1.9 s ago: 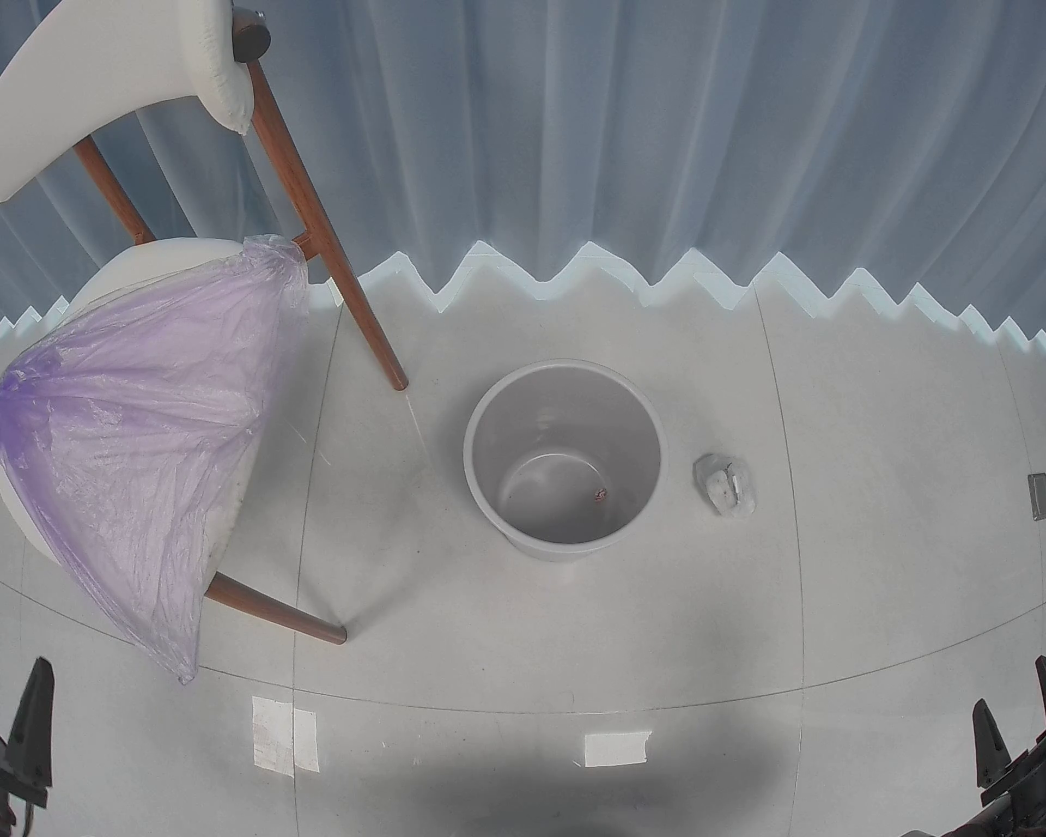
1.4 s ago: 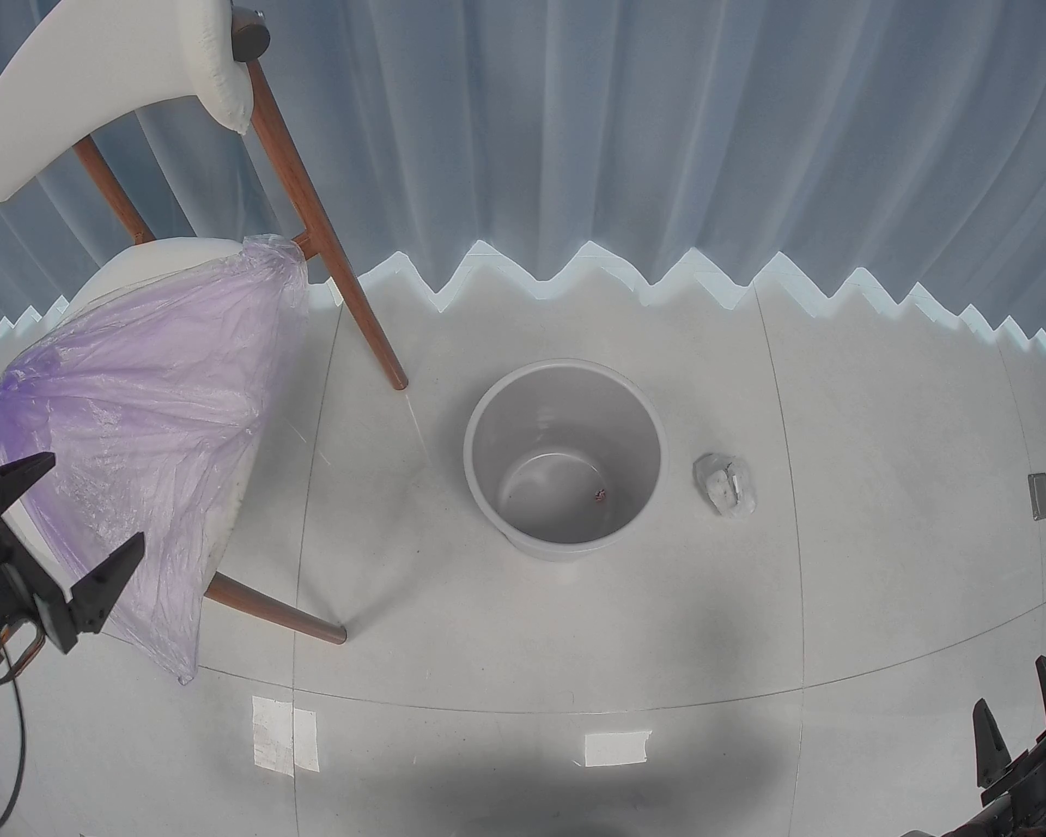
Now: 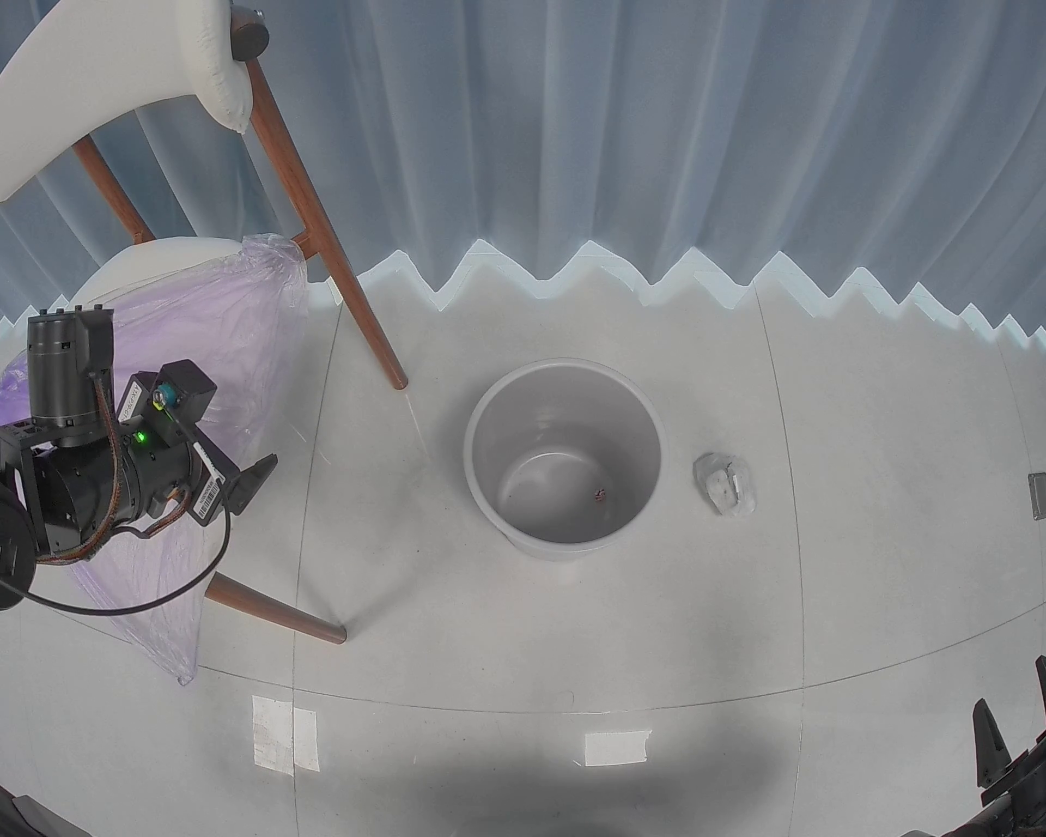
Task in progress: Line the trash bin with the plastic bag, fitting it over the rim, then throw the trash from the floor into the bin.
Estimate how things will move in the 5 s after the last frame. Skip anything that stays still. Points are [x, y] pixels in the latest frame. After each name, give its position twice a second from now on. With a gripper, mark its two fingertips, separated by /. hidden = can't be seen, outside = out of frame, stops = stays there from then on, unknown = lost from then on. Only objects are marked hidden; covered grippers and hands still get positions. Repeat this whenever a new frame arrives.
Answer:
purple plastic bag: [159, 428] [163, 425] [180, 410] [275, 387] [415, 367] [489, 371] [545, 382] [601, 392] [559, 406] [517, 419] [531, 436]
robot's left gripper: [193, 386]/[269, 460] [210, 437]/[214, 441] [220, 377]/[224, 380] [328, 294]/[333, 295] [509, 188]/[516, 188] [666, 176]/[674, 175] [727, 194]/[735, 194] [587, 323]/[593, 324] [475, 363]/[480, 362] [459, 380]/[464, 381] [527, 443]/[532, 444]

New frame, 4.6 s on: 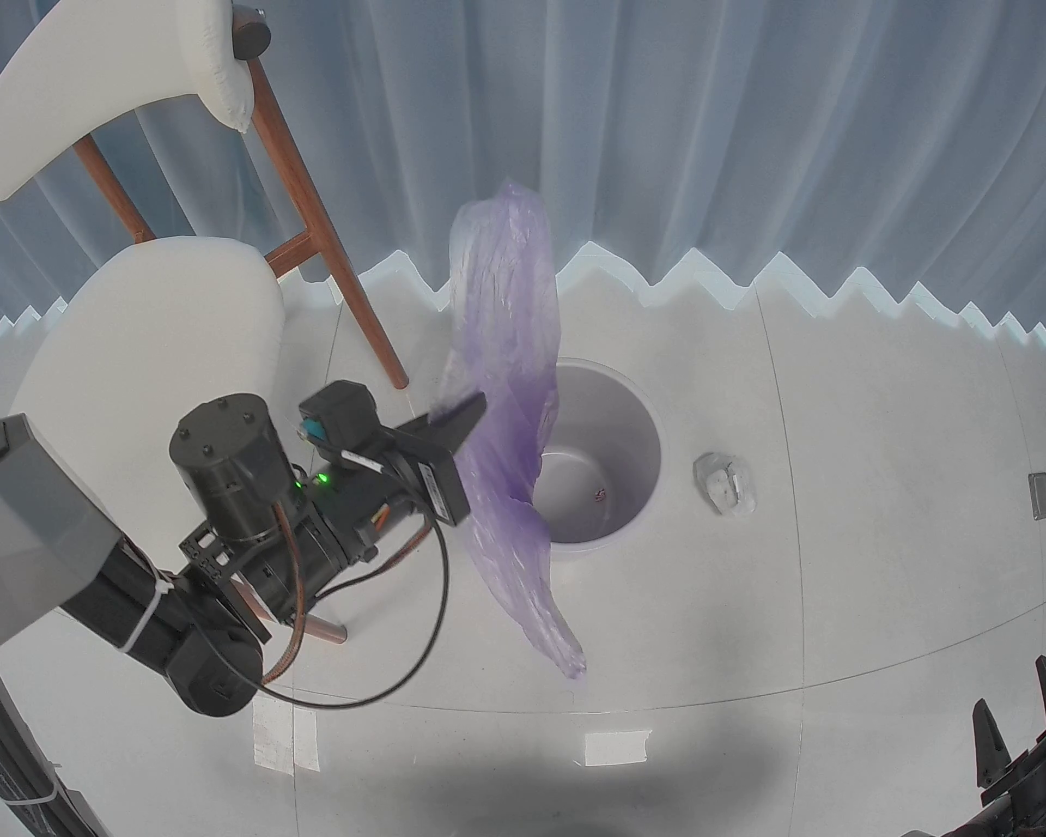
purple plastic bag: [508, 422] [536, 440] [562, 454] [575, 463] [588, 482] [602, 485] [598, 483] [597, 481] [600, 484] [597, 487] [593, 504]
robot's left gripper: [476, 401]/[481, 402] [537, 446]/[542, 448] [542, 450]/[547, 452] [550, 462]/[556, 463] [544, 497]/[549, 500] [577, 456]/[582, 461] [566, 465]/[570, 470] [568, 453]/[572, 458] [566, 445]/[570, 449] [558, 432]/[593, 466] [442, 445]/[533, 503]
robot's right gripper: [982, 703]/[1038, 664] [979, 707]/[1036, 665] outside [1016, 490]/[1004, 493] [810, 352]/[832, 442] [677, 473]/[750, 525] [679, 431]/[750, 485] [698, 369]/[758, 429] [711, 425]/[718, 432] [713, 415]/[717, 418] [719, 440]/[723, 442]

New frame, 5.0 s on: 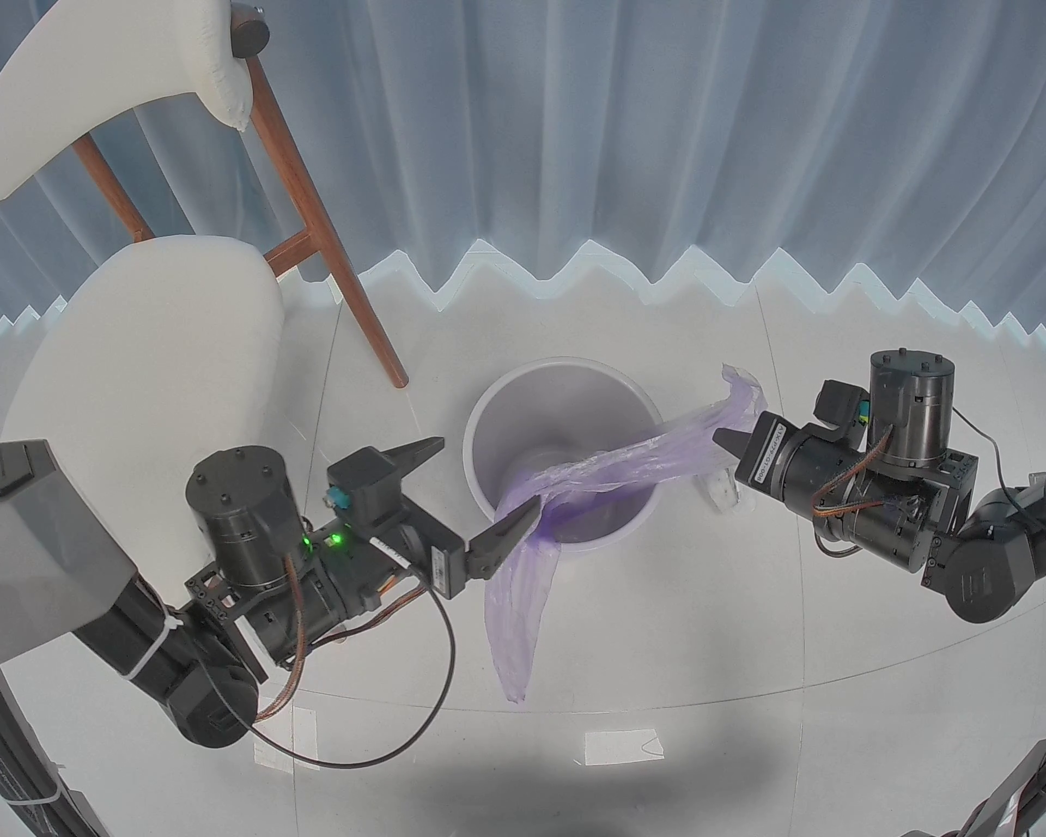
purple plastic bag: [593, 504] [586, 508] [585, 511] [585, 513] [580, 495] [568, 467] [559, 417] [572, 417] [575, 427] [573, 435] [572, 453]
robot's left gripper: [442, 445]/[533, 503] [405, 466]/[490, 511] [381, 473]/[461, 511] [412, 500]/[490, 544] [441, 507]/[446, 509] [459, 433]/[463, 434] [470, 331]/[473, 331] [464, 330]/[468, 329] [456, 367]/[459, 367] stops
robot's right gripper: [719, 440]/[723, 442] [705, 457]/[710, 458] [709, 474]/[713, 475] [707, 488]/[711, 488] [709, 483]/[714, 484] [711, 442]/[715, 444] [717, 382]/[720, 384] [740, 438]/[742, 439] [741, 431]/[744, 433] [733, 440]/[736, 441] [728, 447]/[731, 449]

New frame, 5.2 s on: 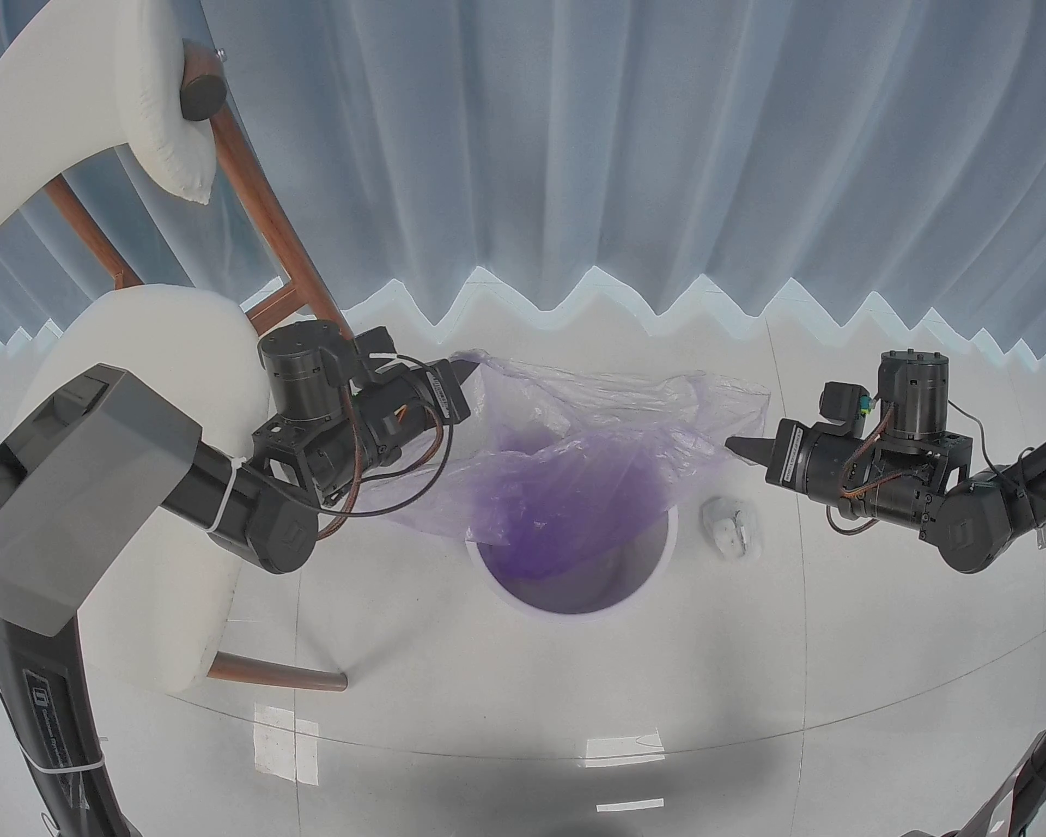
purple plastic bag: [572, 463] [582, 462] [581, 470] [578, 484] [574, 495] [575, 500] [580, 502] [580, 504] [563, 504] stops
robot's left gripper: [472, 361]/[475, 360] [477, 371]/[480, 370] [462, 402]/[465, 401] [448, 425]/[451, 425] [433, 443]/[436, 443] [425, 477]/[428, 477] [437, 464]/[440, 465] [417, 468]/[488, 470] [392, 442]/[469, 444] [384, 410]/[463, 410] [376, 399]/[457, 398]
robot's right gripper: [731, 448]/[734, 449] [738, 456]/[741, 457] [742, 464]/[745, 465] [734, 478]/[737, 479] [725, 500]/[728, 501] [727, 526]/[730, 527] [720, 510]/[738, 517] [713, 464]/[756, 501] [601, 526]/[658, 570] [549, 544]/[607, 584] [559, 506]/[607, 545]

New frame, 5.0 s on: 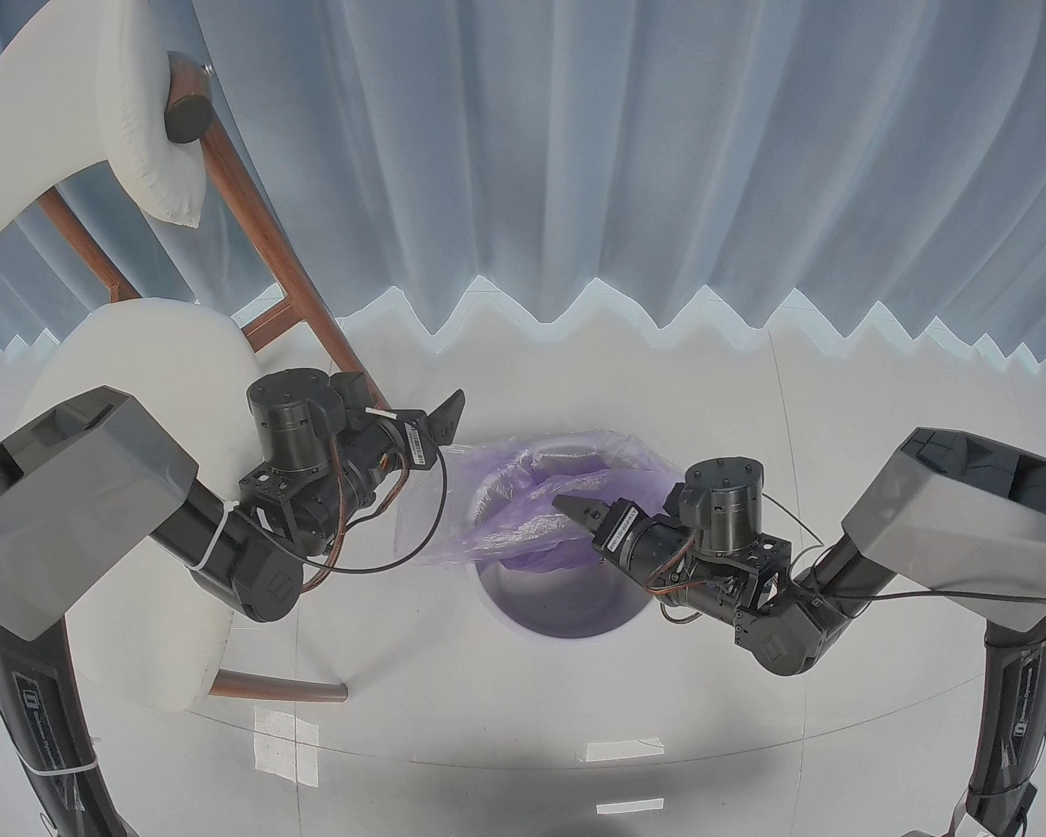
purple plastic bag: [557, 504] [564, 517] [562, 529] [559, 542] [555, 553] [552, 561] [555, 565] stops
robot's left gripper: [376, 399]/[457, 398] [374, 404]/[455, 404] [388, 456]/[468, 468] [385, 497]/[466, 512] [402, 534]/[484, 552] [410, 571]/[463, 583] [435, 605]/[439, 606] [435, 604]/[448, 607] [398, 575]/[474, 595] [363, 483]/[453, 501] [351, 244]/[443, 213]
robot's right gripper: [559, 506]/[607, 545] [586, 572]/[590, 573] [575, 633]/[579, 634] [565, 660]/[569, 660] [551, 697]/[556, 698] [552, 704]/[557, 704] [558, 705]/[562, 705] [562, 714]/[569, 714] [521, 717]/[595, 712] [548, 659]/[615, 665] [588, 585]/[651, 603]

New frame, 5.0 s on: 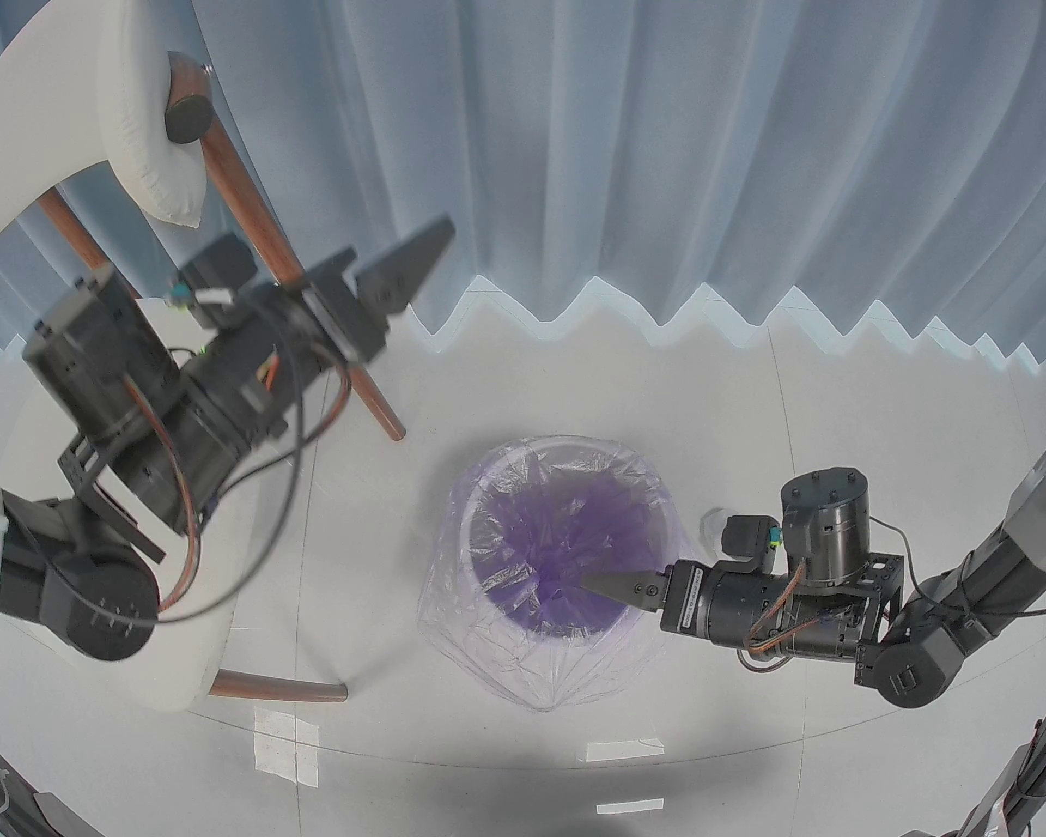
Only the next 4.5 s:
purple plastic bag: [554, 569] [533, 570] [512, 570] [464, 576] stops
robot's left gripper: [351, 244]/[443, 213] [426, 243]/[490, 184] [443, 352]/[521, 336] [364, 275]/[431, 236] [337, 268]/[403, 235] [320, 262]/[385, 231] [321, 266]/[387, 237] [325, 282]/[395, 261] [323, 281]/[392, 259] [317, 275]/[385, 252]
robot's right gripper: [588, 585]/[651, 603] [596, 573]/[662, 589] [592, 563]/[662, 570] [542, 584]/[616, 597] [519, 635]/[599, 646] [570, 663]/[642, 648] [567, 635]/[637, 626] [575, 649]/[643, 639] [580, 650]/[649, 640] [521, 595]/[603, 604]

